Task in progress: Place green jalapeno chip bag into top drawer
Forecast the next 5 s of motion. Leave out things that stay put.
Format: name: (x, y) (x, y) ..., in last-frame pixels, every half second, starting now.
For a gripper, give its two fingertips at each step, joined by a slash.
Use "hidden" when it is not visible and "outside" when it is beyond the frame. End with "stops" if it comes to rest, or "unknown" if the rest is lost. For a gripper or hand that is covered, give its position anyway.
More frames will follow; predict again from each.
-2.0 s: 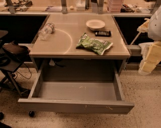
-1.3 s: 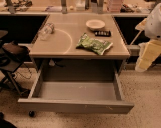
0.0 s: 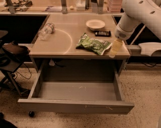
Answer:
green jalapeno chip bag: (94, 45) (94, 45) (94, 45) (94, 45) (94, 44) (95, 44) (94, 43) (93, 43) (93, 44) (96, 46) (103, 52)
robot gripper with yellow fingers: (111, 56)/(116, 31) (108, 56)/(112, 31) (98, 56)/(100, 30) (99, 57)/(101, 31) (99, 57)/(101, 32) (99, 57)/(102, 34) (99, 56)/(101, 40) (99, 54)/(101, 48) (100, 54)/(101, 50) (103, 54)/(104, 51) (111, 59)/(112, 56)

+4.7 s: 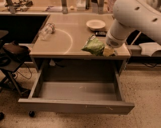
green jalapeno chip bag: (98, 48) (105, 54) (107, 58) (105, 64) (100, 76) (96, 89) (87, 90) (76, 85) (74, 85) (84, 84) (88, 83)
robot gripper with yellow fingers: (105, 54)/(106, 51) (114, 61)/(115, 58) (116, 65)/(117, 63) (113, 71)/(114, 69) (109, 84)/(110, 81) (104, 96)/(105, 93) (94, 96)/(95, 93) (84, 91)/(85, 88) (81, 89)/(83, 87) (89, 88)/(90, 86) (93, 89)/(94, 86)

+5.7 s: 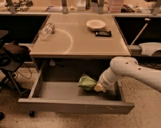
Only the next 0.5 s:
robot gripper with yellow fingers: (96, 90)/(97, 88) (94, 92)/(97, 84)

